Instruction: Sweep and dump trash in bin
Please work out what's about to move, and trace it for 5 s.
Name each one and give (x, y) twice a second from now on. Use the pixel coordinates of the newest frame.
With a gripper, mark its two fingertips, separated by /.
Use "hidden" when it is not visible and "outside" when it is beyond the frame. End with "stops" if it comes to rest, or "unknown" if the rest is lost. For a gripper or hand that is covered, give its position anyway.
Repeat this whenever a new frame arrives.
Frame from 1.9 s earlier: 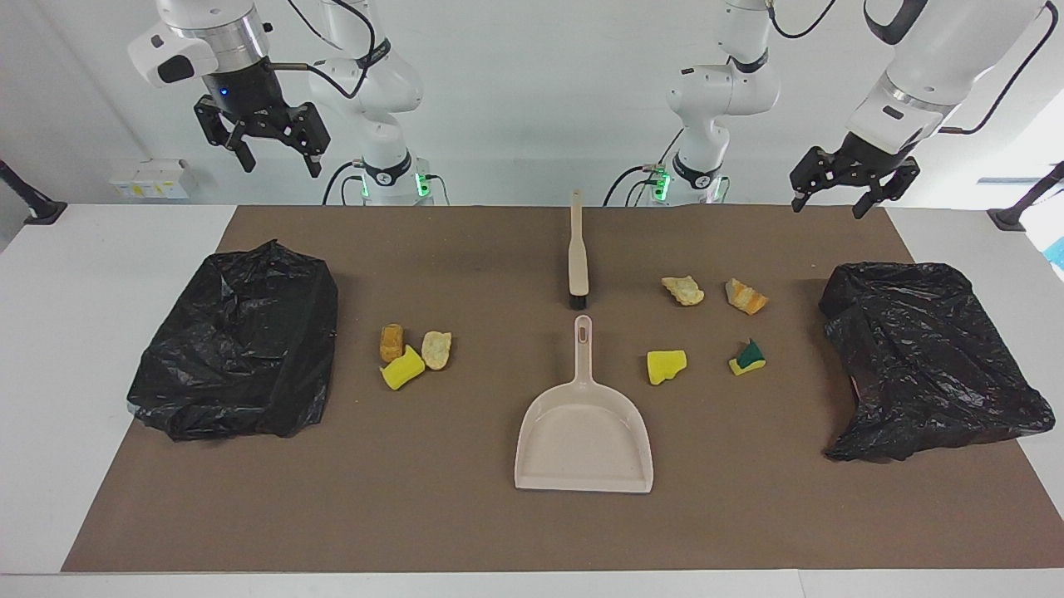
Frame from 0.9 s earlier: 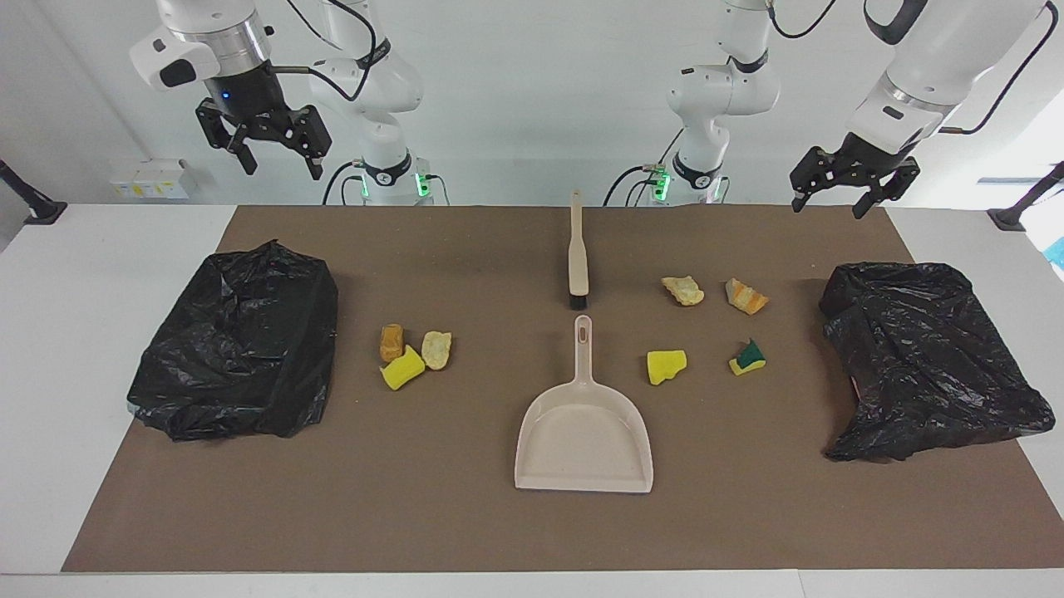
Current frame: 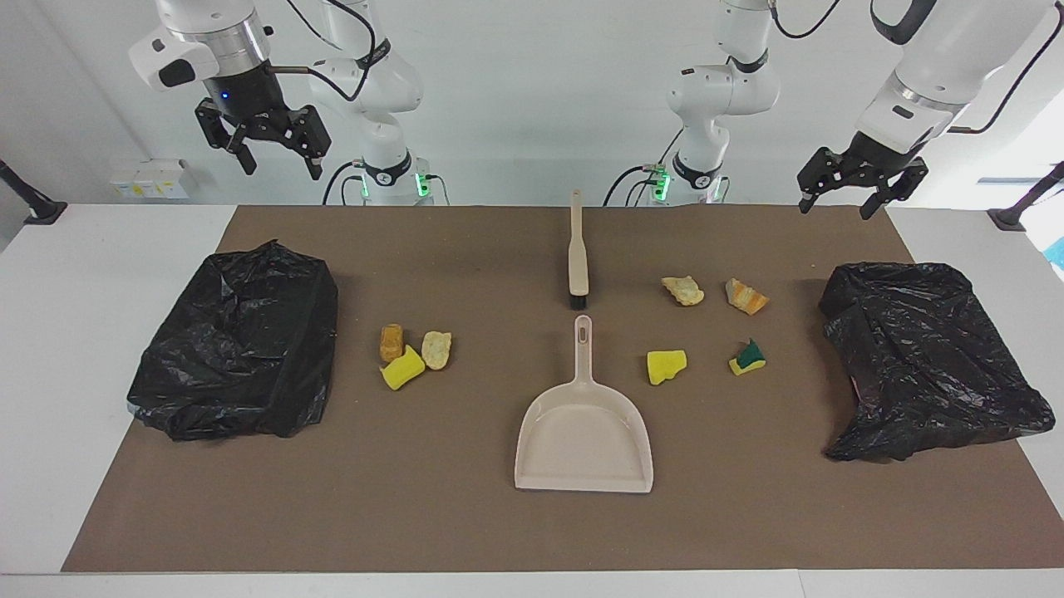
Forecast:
beige dustpan: (583, 425) (583, 425) (583, 425) (583, 425) (583, 425) (583, 425) (583, 425) (583, 425) (583, 425) (575, 412) (561, 394)
beige hand brush: (577, 256) (577, 256) (577, 256) (577, 256) (577, 256) hidden (657, 257) (723, 265) (767, 269) (758, 278) (731, 287)
striped croissant piece: (747, 296) (747, 296) (747, 296) (747, 296) (747, 296) (747, 296) (747, 296) (747, 296) (747, 296) (743, 297) (722, 304)
robot's left gripper: (807, 209)/(863, 214) (708, 213)/(762, 223) (600, 219)/(648, 227) (565, 232)/(606, 240) (555, 226)/(593, 232) (574, 231)/(585, 232) (624, 230)/(635, 229) (701, 234)/(712, 233) (753, 242)/(764, 239) (742, 254)/(752, 250) (695, 268)/(705, 265)
robot's right gripper: (254, 171)/(315, 176) (256, 175)/(317, 180) (326, 250)/(386, 253) (429, 326)/(486, 331) (500, 371)/(552, 374) (535, 374)/(585, 374) (565, 360)/(609, 358) (565, 366)/(602, 365) (573, 371)/(590, 371) (548, 360)/(565, 356) (499, 347)/(510, 335)

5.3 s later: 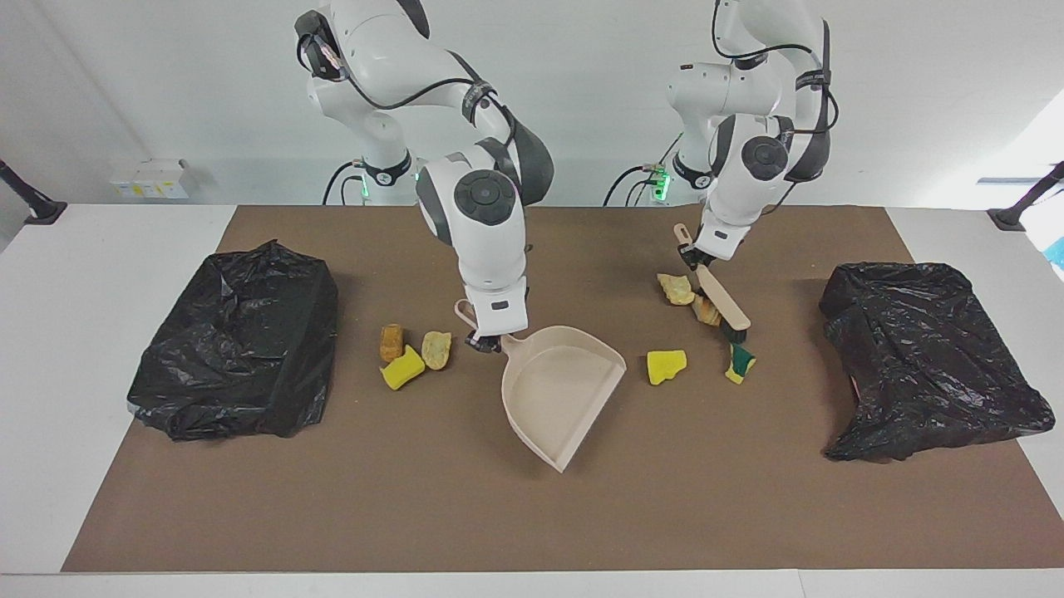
beige dustpan: (554, 385) (548, 364) (559, 360) stops
beige hand brush: (715, 291) (678, 301) (603, 296) (579, 292) (594, 274) (621, 241) (618, 251) (608, 259) (592, 291) (657, 308) (712, 325)
yellow sponge piece: (665, 365) (662, 367) (636, 373) (633, 374) stops
green and yellow sponge piece: (740, 364) (723, 362) stops
striped croissant piece: (707, 309) (667, 317) (624, 317) (615, 311) (615, 311) (615, 311) (613, 311) (608, 323) (595, 359) stops
pale bread piece: (675, 289) (655, 286) (649, 287) (648, 287) (648, 287) (648, 287) (644, 293) (635, 309) (638, 319) stops
robot's left gripper: (671, 272)/(682, 270) (641, 277)/(652, 276) (591, 274)/(602, 274) (558, 262)/(569, 261) (574, 243)/(581, 236) (583, 231)/(587, 222) (584, 239)/(591, 232) (578, 252)/(588, 249) (570, 264)/(581, 264) (652, 283)/(663, 282) (742, 306)/(754, 305)
robot's right gripper: (487, 353)/(494, 339) (496, 352)/(498, 337) (508, 357)/(509, 343) (509, 358)/(509, 343) (510, 361)/(510, 346) (505, 365)/(503, 351) stops

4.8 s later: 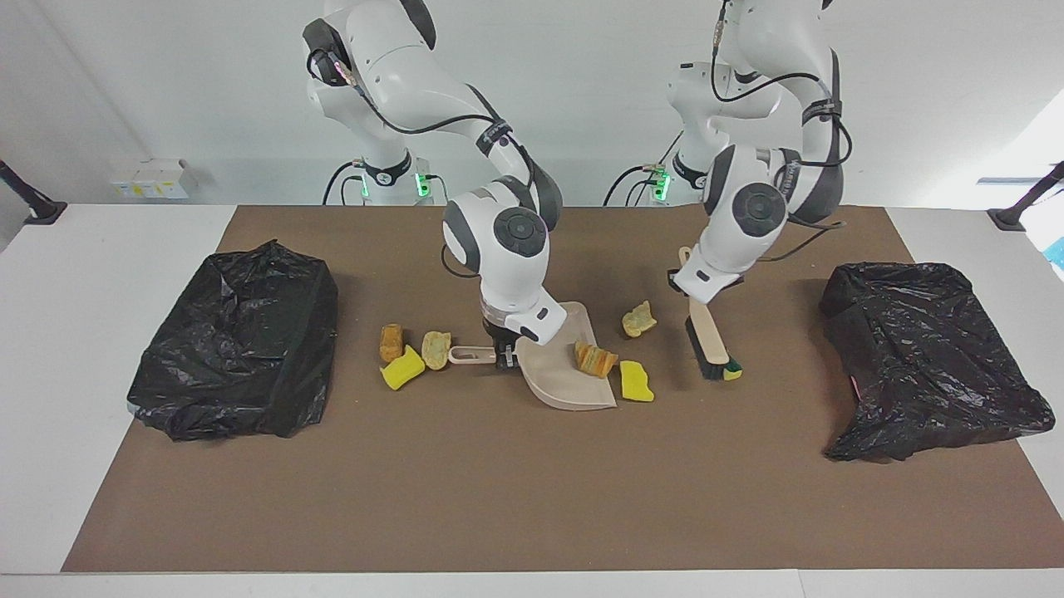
beige hand brush: (705, 324) (726, 327) (667, 323) (602, 309) (599, 308) (653, 331) (650, 345) (594, 329) (590, 321) (649, 310) (619, 288)
yellow sponge piece: (635, 382) (635, 382) (634, 382) (622, 377) (614, 380) (633, 388) (620, 387) (568, 378) (564, 379) (573, 387) (556, 394)
green and yellow sponge piece: (720, 362) (709, 359) (649, 350) (587, 339) (582, 341) (636, 362) (635, 366) (572, 349) (559, 349) (565, 346) (551, 351)
striped croissant piece: (595, 359) (595, 359) (594, 359) (575, 362) (571, 363) (569, 365) (569, 365) (542, 358) (537, 357) (540, 360) (526, 366)
pale bread piece: (638, 319) (638, 319) (634, 319) (580, 314) (575, 313) (587, 316) (590, 317) (578, 322) (575, 324) (583, 327) (569, 332)
robot's left gripper: (718, 302)/(730, 301) (720, 299)/(732, 298) (638, 294)/(649, 294) (565, 279)/(576, 277) (595, 282)/(606, 280) (641, 304)/(652, 302) (636, 320)/(647, 318) (572, 296)/(583, 297) (599, 290)/(610, 290) (626, 277)/(637, 275) (580, 257)/(590, 256)
robot's right gripper: (501, 366)/(499, 352) (501, 366)/(499, 352) (501, 365)/(499, 351) (500, 365)/(498, 351) (500, 364)/(499, 350) (501, 365)/(499, 351) (501, 365)/(499, 351) (501, 365)/(499, 351) (501, 365)/(499, 351) (500, 368)/(498, 354) (480, 377)/(479, 363)

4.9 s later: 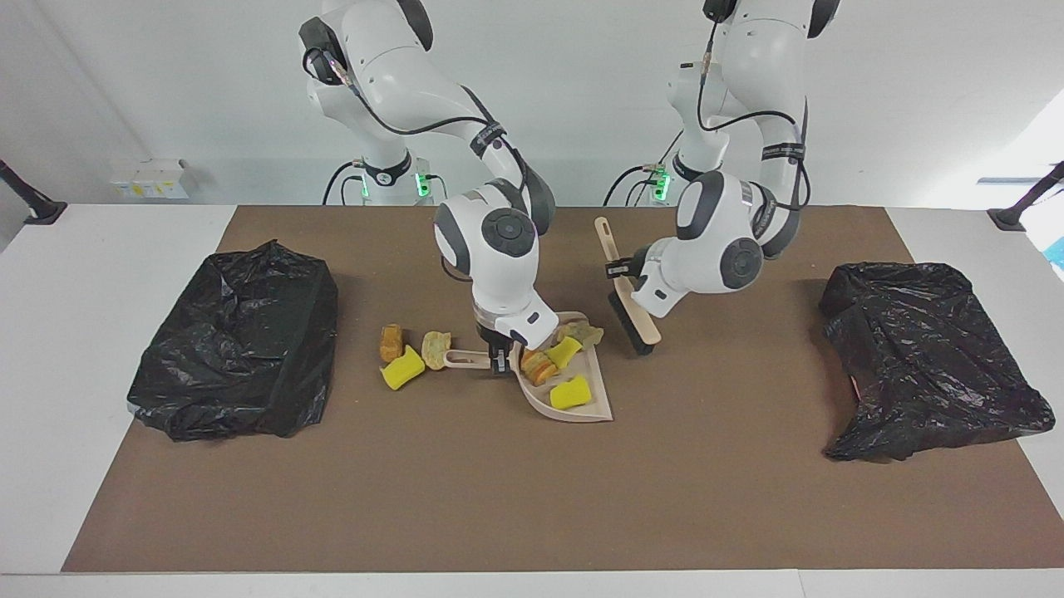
beige dustpan: (550, 365) (487, 363) (413, 356) (333, 344) (257, 311) (206, 297) (196, 309) (190, 310) (173, 292) (181, 293) (226, 317)
beige hand brush: (628, 296) (583, 260) (554, 238) stops
yellow sponge piece: (570, 394) (505, 394) (430, 388) (346, 377) (259, 339) (200, 325) (194, 341) (213, 349) (227, 362) (227, 370) hidden
green and yellow sponge piece: (564, 352) (506, 348) (435, 340) (356, 328) (278, 293) (228, 281) (231, 302) (261, 311) (281, 311) (281, 311) hidden
striped croissant piece: (539, 367) (478, 362) (405, 353) (327, 344) (248, 308) (195, 291) (193, 302) (224, 315) (247, 325) hidden hidden
pale bread piece: (580, 332) (527, 329) (463, 320) (385, 306) (308, 275) (260, 266) (255, 286) (258, 294) (262, 297) hidden hidden
robot's left gripper: (585, 260)/(596, 259) (550, 229)/(561, 227) (541, 205)/(552, 205) (538, 221)/(559, 218) (558, 245)/(598, 238) (639, 273)/(684, 276) (752, 292)/(802, 292) (809, 282)/(866, 280) (823, 257)/(880, 254) (824, 243)/(883, 241) (819, 237)/(877, 236)
robot's right gripper: (487, 377)/(486, 362) (436, 377)/(438, 361) (356, 365)/(359, 349) (237, 346)/(242, 331) (156, 299)/(164, 285) (127, 288)/(135, 274) (120, 293)/(129, 278) (125, 274)/(136, 261) (109, 248)/(120, 234) (88, 214)/(101, 201) (160, 258)/(178, 250)

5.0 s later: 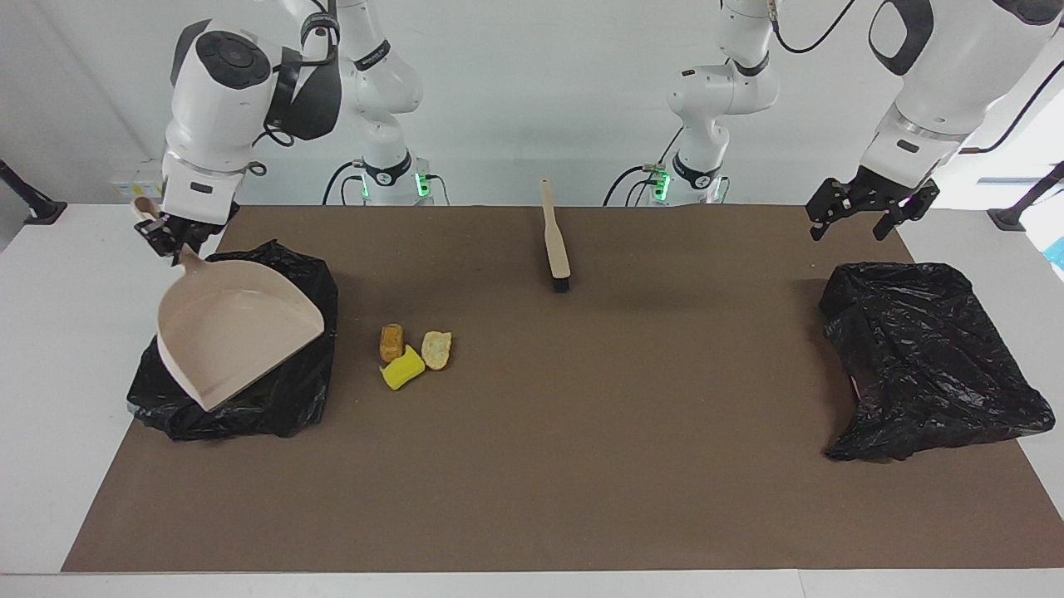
beige dustpan: (231, 319) (289, 348) (374, 382) (519, 406) (578, 402) stops
robot's right gripper: (169, 260)/(188, 253) (298, 307)/(318, 303) (445, 339)/(462, 338) (542, 355)/(558, 355) (570, 339)/(586, 339) (564, 345)/(580, 345) (557, 345)/(584, 346) (548, 322)/(593, 323) (546, 257)/(587, 256) (541, 215)/(577, 212) (537, 193)/(571, 190)

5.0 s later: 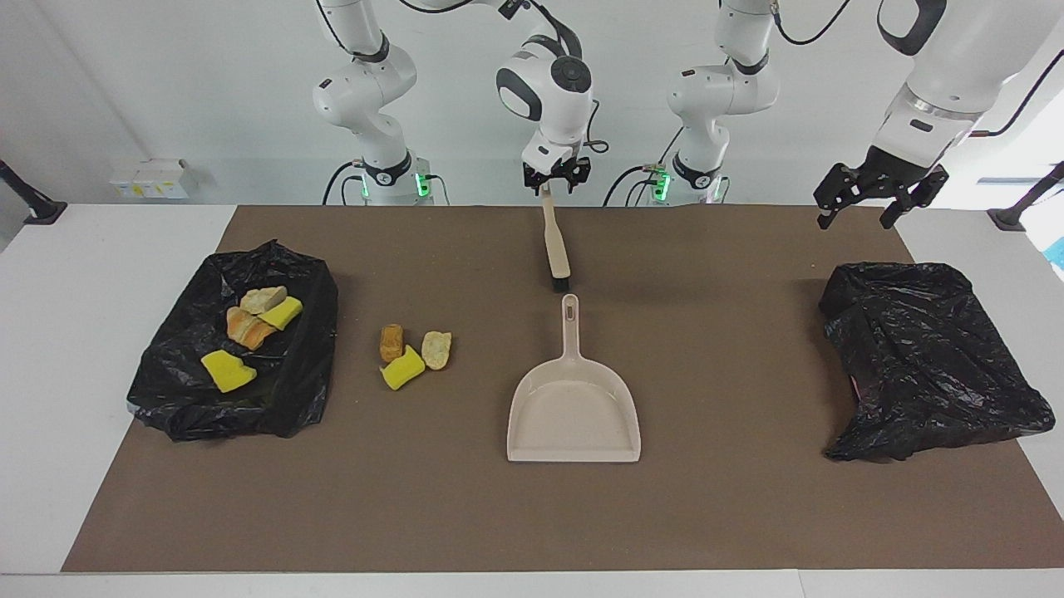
beige dustpan: (574, 400) (574, 400) (574, 400) (574, 400) (574, 400) (572, 402) (564, 408) (573, 413) (579, 385) (564, 359) (550, 353)
beige hand brush: (555, 241) (555, 241) (555, 241) (520, 230) (418, 244) (389, 288) (401, 323) (420, 328) (434, 330) (473, 328) (507, 324)
yellow sponge piece: (402, 369) (402, 369) (402, 369) (402, 369) (402, 369) (406, 373) (420, 391) (427, 402) (437, 403) stops
brown bread piece: (391, 342) (391, 342) (391, 342) (391, 342) (391, 342) (394, 347) (408, 364) (428, 372) (446, 374) (491, 369) (540, 361)
pale bread piece: (436, 349) (436, 349) (436, 349) (436, 349) (436, 349) (436, 349) (436, 349) (448, 349) (460, 349) (501, 340) (535, 333)
robot's left gripper: (825, 225)/(883, 224) (815, 220)/(874, 219) (738, 234)/(797, 242) (677, 290)/(732, 300) (576, 320)/(625, 327) (543, 324)/(588, 329) (563, 334)/(579, 335) (619, 335)/(634, 343) (637, 318)/(646, 330) (620, 318)/(625, 331) (613, 325)/(617, 338)
robot's right gripper: (538, 193)/(570, 191) (539, 201)/(563, 199) (544, 202)/(554, 201) (523, 186)/(533, 186) (451, 195)/(461, 199) (419, 242)/(429, 246) (427, 271)/(437, 275) (451, 272)/(463, 275) (445, 272)/(457, 273) (472, 274)/(483, 273) (506, 267)/(517, 265)

